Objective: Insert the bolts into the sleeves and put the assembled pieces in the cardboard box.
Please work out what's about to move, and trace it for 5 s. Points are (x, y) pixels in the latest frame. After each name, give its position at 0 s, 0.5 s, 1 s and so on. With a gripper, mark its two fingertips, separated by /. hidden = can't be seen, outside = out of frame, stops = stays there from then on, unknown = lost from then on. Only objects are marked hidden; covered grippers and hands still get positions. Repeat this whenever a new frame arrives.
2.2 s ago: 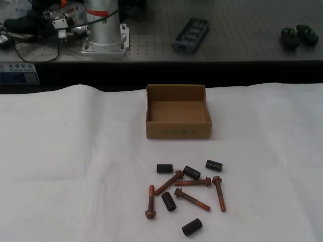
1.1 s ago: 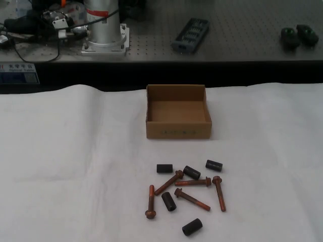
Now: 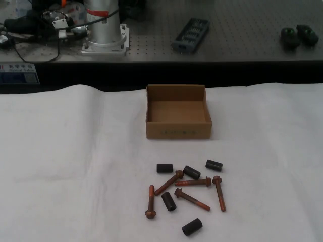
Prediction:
left gripper: outside outside outside outside outside outside outside outside outside (17, 234)/(20, 236) (12, 204)/(15, 209)

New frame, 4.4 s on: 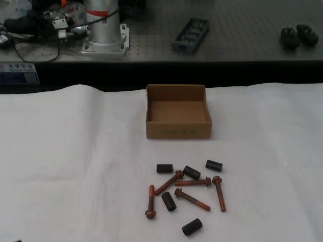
black sleeve: (214, 165) (214, 165) (214, 165) (214, 165) hidden hidden (214, 165) (215, 166) (217, 166) (237, 161) (258, 161)
left gripper: (18, 240)/(21, 241) (13, 210)/(16, 215) (9, 182)/(11, 189) (10, 169)/(10, 177) (11, 171)/(11, 179) (11, 171)/(11, 179) (11, 171)/(11, 179) (11, 171)/(11, 179) (11, 171)/(11, 179) (34, 185)/(32, 193) (67, 189)/(62, 196)
right gripper: outside outside outside (241, 155)/(239, 166) (205, 163)/(207, 175) (202, 160)/(207, 171) (209, 162)/(212, 171) (213, 162)/(213, 170) (216, 162)/(215, 170) (235, 157)/(235, 164) (253, 157)/(254, 164)

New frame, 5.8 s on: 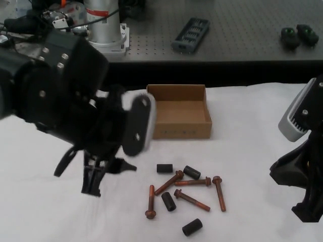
black sleeve: (278, 174) (276, 175) (274, 173) (274, 173) (273, 169) (273, 166) (273, 166) (273, 166) (273, 165) (269, 161) (247, 149)
rusty bolt: (151, 203) (151, 203) (151, 203) (151, 203) (153, 203) (153, 204) (153, 205) hidden hidden (145, 137) (110, 80)
rusty bolt: (170, 183) (170, 183) (170, 183) (170, 183) (170, 183) (170, 183) (170, 183) (170, 183) (170, 179) (171, 175) (171, 175)
left gripper: (135, 168)/(114, 171) (142, 182)/(118, 198) (150, 188)/(132, 202) (153, 190)/(138, 201) (160, 188)/(146, 198) (158, 195)/(147, 202) (156, 198)/(149, 202) (156, 197)/(150, 201) (157, 176)/(154, 181) (149, 133)/(155, 137) (110, 71)/(137, 66)
right gripper: (273, 169)/(274, 178) (272, 170)/(272, 179) (270, 168)/(270, 177) (270, 168)/(270, 177) (268, 165)/(268, 174) (268, 162)/(268, 171) (268, 161)/(269, 170) (268, 161)/(269, 170) (267, 160)/(268, 169) (264, 157)/(265, 165) (241, 144)/(241, 151)

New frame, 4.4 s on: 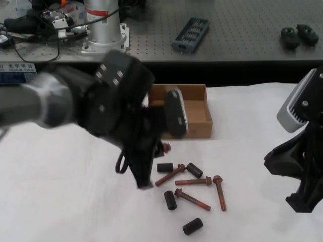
black sleeve: (272, 164) (259, 152) (199, 139) (169, 102) (164, 101) (164, 101) (165, 95) (167, 88) (169, 82) (171, 84) (174, 89)
rusty bolt: (154, 149) (110, 86) (114, 57) (128, 51) (140, 49) (156, 55) (159, 52) (161, 49) (164, 46) (167, 61) (172, 74)
left gripper: (159, 147)/(159, 154) (110, 78)/(141, 70) (114, 44)/(118, 51) (127, 37)/(131, 41) (142, 35)/(145, 39) (158, 39)/(161, 43) (160, 38)/(164, 41) (162, 36)/(166, 40) (165, 35)/(168, 38) (168, 49)/(171, 53) (172, 61)/(176, 65)
right gripper: (267, 159)/(267, 168) (253, 147)/(253, 154) (193, 134)/(192, 140) (164, 96)/(161, 101) (158, 95)/(157, 100) (158, 95)/(156, 100) (160, 89)/(160, 94) (162, 83)/(163, 88) (164, 77)/(167, 82) (165, 79)/(169, 83) (168, 84)/(172, 89)

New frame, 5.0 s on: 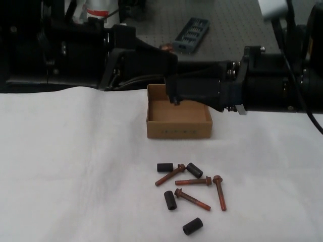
black sleeve: (174, 89) (177, 79) (186, 76) (192, 76) (187, 93) (183, 110) (182, 114) stops
rusty bolt: (172, 74) (178, 85) (187, 80) (193, 79) (188, 95) (183, 111) (182, 115) stops
left gripper: (172, 61)/(176, 65) (178, 59)/(195, 71) (85, 93)/(96, 102) (10, 121)/(18, 127) outside outside outside outside outside outside (6, 170)/(36, 181)
right gripper: (168, 84)/(172, 89) (173, 75)/(176, 80) (181, 71)/(183, 76) (187, 71)/(189, 76) (182, 86)/(187, 90) (177, 101)/(184, 105) (192, 106)/(198, 110) (211, 108)/(217, 112) (212, 136)/(223, 139) (213, 164)/(229, 167) (214, 193)/(235, 194)

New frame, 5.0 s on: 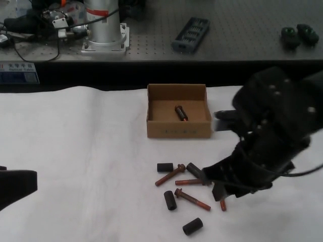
rusty bolt: (220, 193) (220, 193) (220, 193) (220, 193) (218, 194) (245, 185) (273, 177) (289, 182) (296, 194) (303, 207) (305, 210)
left gripper: (6, 170)/(36, 181) (6, 162)/(36, 171) (6, 153)/(36, 162) (6, 153)/(36, 162) (6, 153)/(36, 162) (40, 167)/(66, 181) (75, 180)/(96, 200) (107, 186)/(120, 209) (139, 187)/(140, 210) (171, 188)/(159, 211) (182, 196)/(165, 213)
right gripper: (214, 193)/(235, 194) (215, 190)/(236, 190) (217, 187)/(238, 186) (216, 195)/(235, 194) (213, 195)/(221, 193) (240, 185)/(248, 183) (266, 175)/(276, 174) (281, 179)/(291, 177) (287, 192)/(297, 190) (294, 205)/(304, 202) (296, 208)/(306, 205)

